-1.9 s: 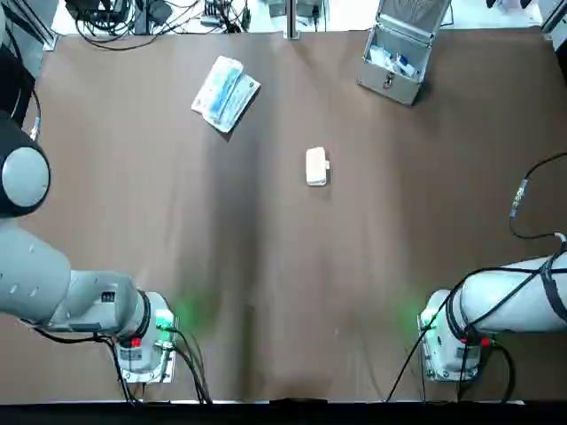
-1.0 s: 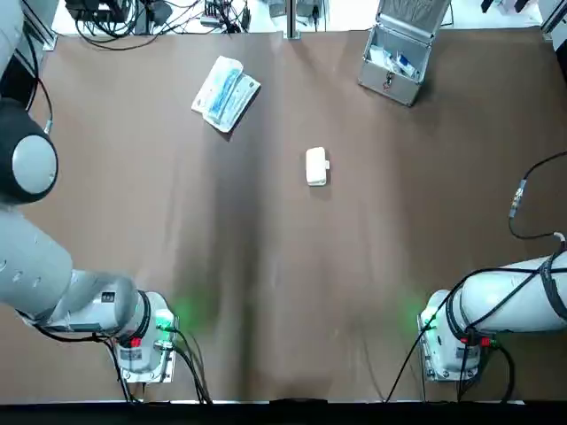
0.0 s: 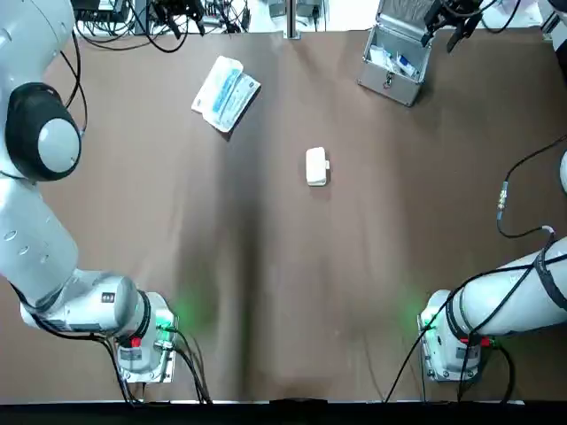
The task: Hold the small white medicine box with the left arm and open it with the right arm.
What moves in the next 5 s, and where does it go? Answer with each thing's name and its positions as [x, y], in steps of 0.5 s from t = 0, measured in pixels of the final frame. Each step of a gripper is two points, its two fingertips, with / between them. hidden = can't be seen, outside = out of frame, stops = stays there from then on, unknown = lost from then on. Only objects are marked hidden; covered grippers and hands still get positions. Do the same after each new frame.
left gripper: [178, 38]/[203, 35] [205, 28]/[223, 27] [242, 42]/[245, 36] [255, 66]/[258, 58] [269, 93]/[275, 72] [276, 122]/[287, 99] [288, 143]/[299, 118] [299, 162]/[310, 136] [303, 166]/[312, 141] [306, 170]/[314, 147] [306, 172]/[315, 149]
right gripper: [423, 45]/[448, 51] [402, 65]/[425, 75] [384, 89]/[404, 100] [379, 109]/[387, 115] [368, 131]/[370, 134] [359, 147]/[361, 149] [352, 156]/[353, 160] [345, 164]/[347, 168] [341, 168]/[343, 171] [337, 169]/[339, 172] [334, 170]/[336, 173]

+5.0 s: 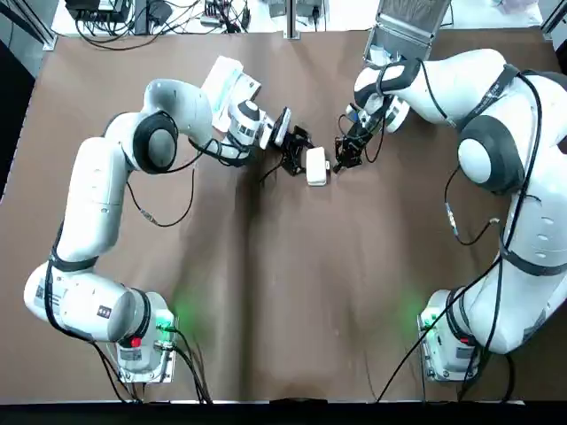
left gripper: [306, 172]/[315, 149] [305, 164]/[311, 150] [305, 164]/[311, 150] [305, 164]/[311, 150] [305, 164]/[311, 150] [305, 164]/[311, 150] [305, 164]/[311, 150] [304, 164]/[311, 149] [299, 161]/[307, 140] [286, 147]/[295, 124] [272, 121]/[280, 99]
right gripper: [334, 170]/[336, 173] [329, 172]/[332, 174] [328, 170]/[330, 173] [326, 169]/[328, 171] [324, 164]/[326, 167] [319, 161]/[321, 164] [313, 159]/[315, 162] [307, 159]/[309, 162] [307, 160]/[308, 164] [298, 163]/[301, 165] [297, 171]/[299, 174]

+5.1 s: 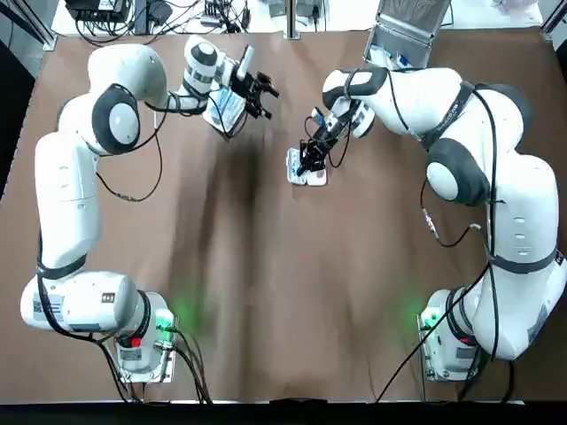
left gripper: [270, 118]/[278, 96] [260, 97]/[266, 80] [250, 85]/[254, 75] [236, 74]/[240, 69] [214, 66]/[225, 61] [190, 61]/[207, 56] [165, 56]/[186, 52] [140, 51]/[164, 48] [121, 43]/[148, 42] [110, 35]/[138, 36] [103, 27]/[132, 25]
right gripper: [297, 173]/[299, 175] [295, 173]/[297, 177] [293, 173]/[295, 176] [292, 152]/[294, 155] [313, 121]/[315, 124] [366, 90]/[369, 94] [415, 61]/[424, 67] [445, 35]/[466, 45] [463, 23]/[492, 26] outside outside

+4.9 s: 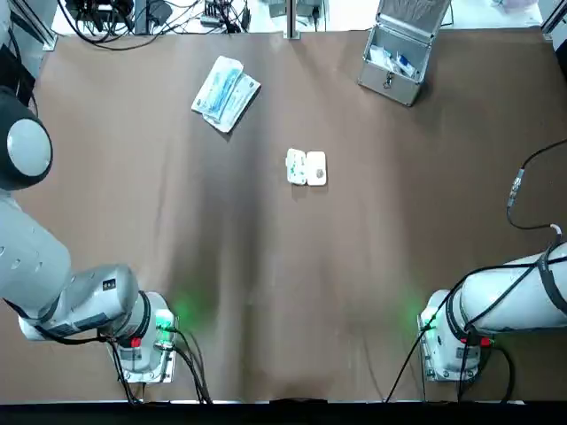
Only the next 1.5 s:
left gripper: [100, 28]/[129, 27] [116, 19]/[145, 16] [110, 19]/[138, 15] outside

